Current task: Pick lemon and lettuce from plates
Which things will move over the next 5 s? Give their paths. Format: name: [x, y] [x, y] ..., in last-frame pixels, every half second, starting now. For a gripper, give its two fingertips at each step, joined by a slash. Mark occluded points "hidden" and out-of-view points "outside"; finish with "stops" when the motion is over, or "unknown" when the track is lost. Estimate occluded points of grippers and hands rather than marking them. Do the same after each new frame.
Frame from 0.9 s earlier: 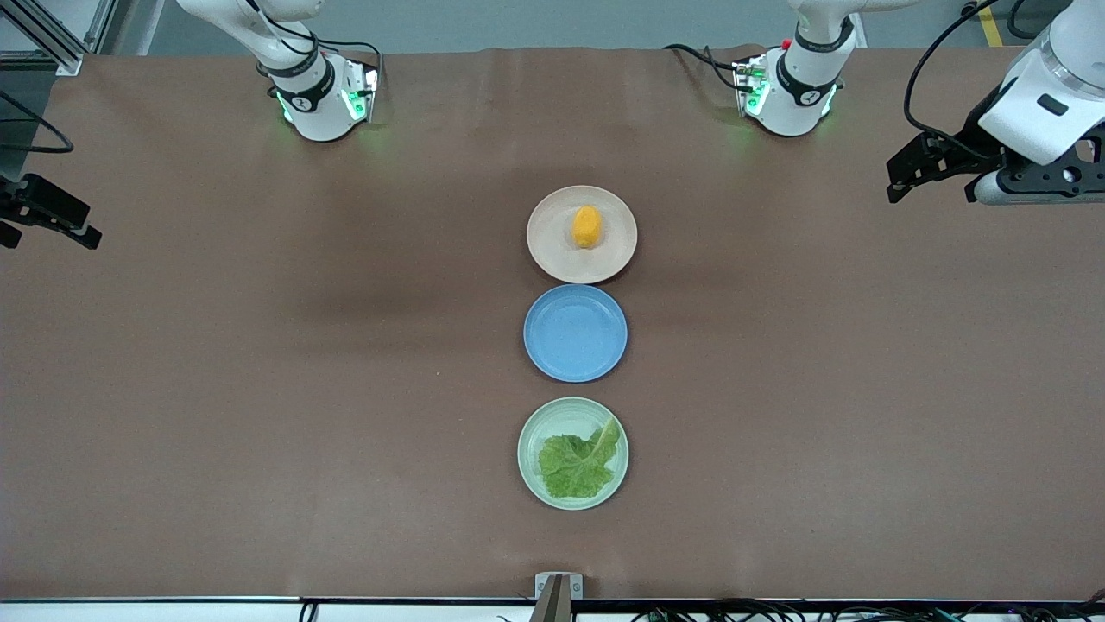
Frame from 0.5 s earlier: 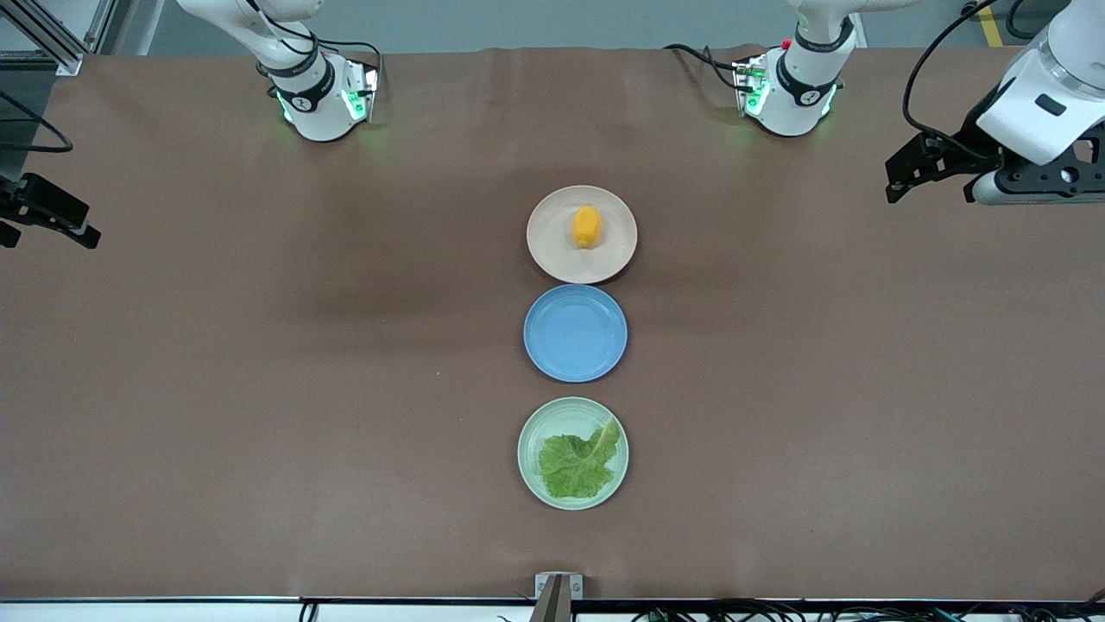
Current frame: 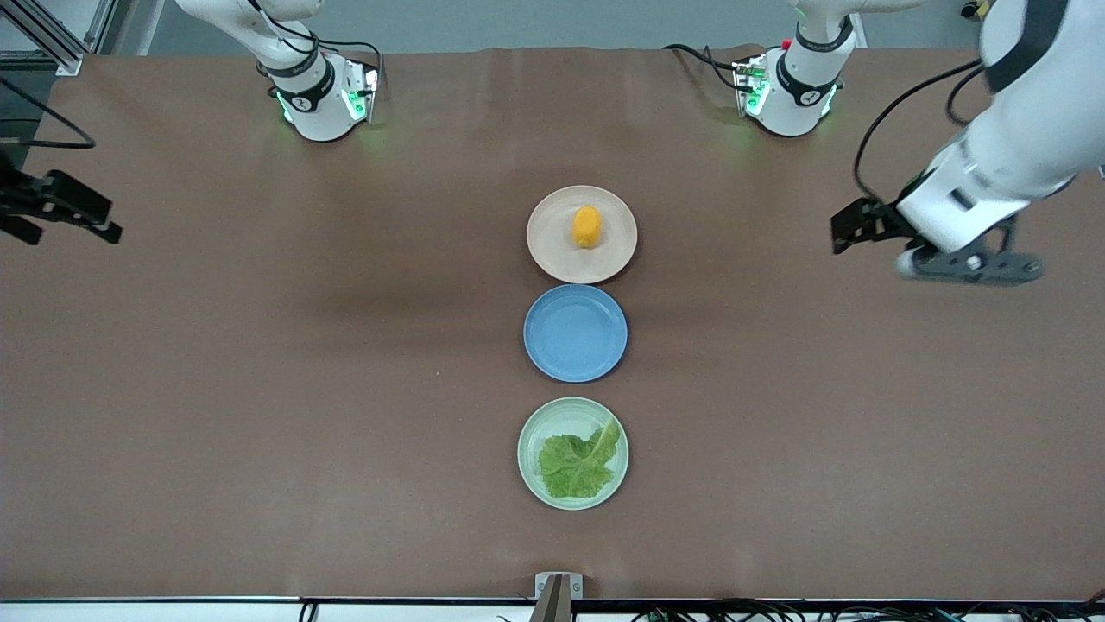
yellow lemon: [587, 226] [587, 226] [587, 226] [587, 226] [587, 226] [587, 228] [586, 232] [484, 253] [332, 282] [215, 325] [221, 368]
green lettuce leaf: [578, 463] [578, 463] [578, 463] [578, 463] [578, 463] [578, 464] [577, 469] [641, 452] [738, 422] [790, 406] [805, 399]
robot's left gripper: [837, 248]/[904, 253] [710, 306]/[767, 316] [614, 375]/[662, 391] [587, 433]/[621, 450] [581, 443]/[604, 457] [591, 448]/[596, 451] [591, 454]/[592, 454] [638, 434]/[640, 435] [765, 396]/[767, 397] [810, 384]/[812, 384] [823, 378]/[826, 378]
robot's right gripper: [43, 237]/[118, 237] [330, 196]/[396, 200] [511, 198]/[562, 205] [555, 203]/[601, 208] [565, 213]/[607, 217] [568, 225]/[608, 229] [575, 230]/[601, 233] [518, 236]/[549, 243] [332, 266]/[368, 272] [198, 325]/[232, 328] [207, 365]/[237, 368]

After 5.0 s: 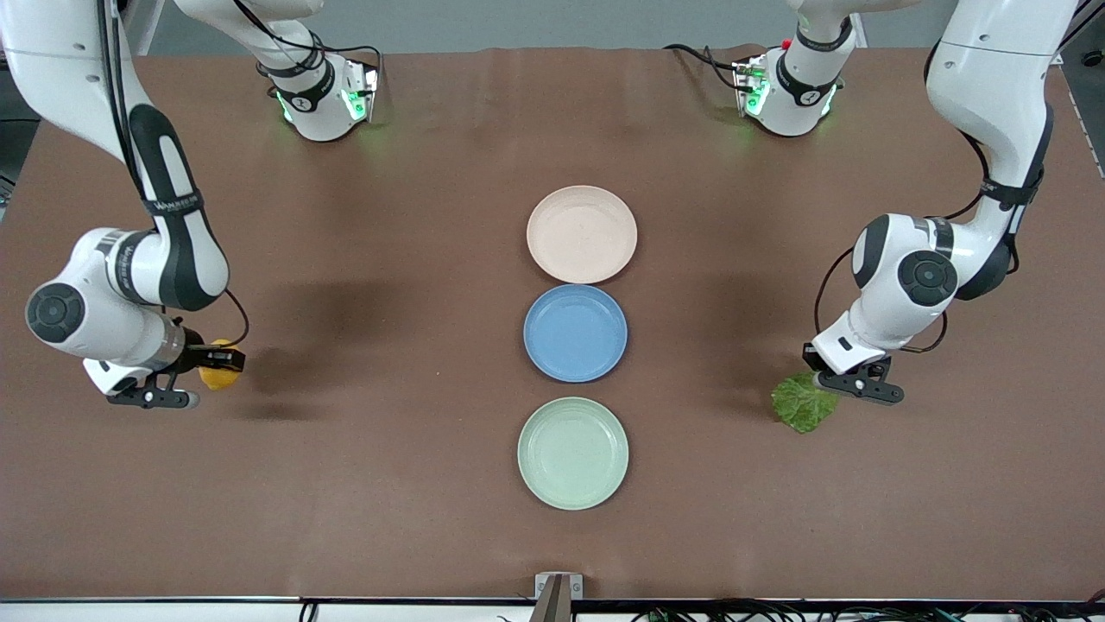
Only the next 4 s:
yellow lemon: [219, 366] [238, 383] stops
robot's left gripper: [822, 377]/[824, 378] [814, 376]/[829, 379] [796, 376]/[848, 383] [832, 358]/[895, 363] [890, 308]/[960, 311] [918, 230]/[996, 232] [895, 195]/[970, 198] [897, 176]/[970, 177] [898, 183]/[972, 184]
robot's right gripper: [206, 364]/[235, 366] [225, 382]/[253, 385] [229, 383]/[258, 386] [192, 361]/[239, 365] [92, 278]/[151, 279] [27, 229]/[98, 230] outside/[69, 224] stops

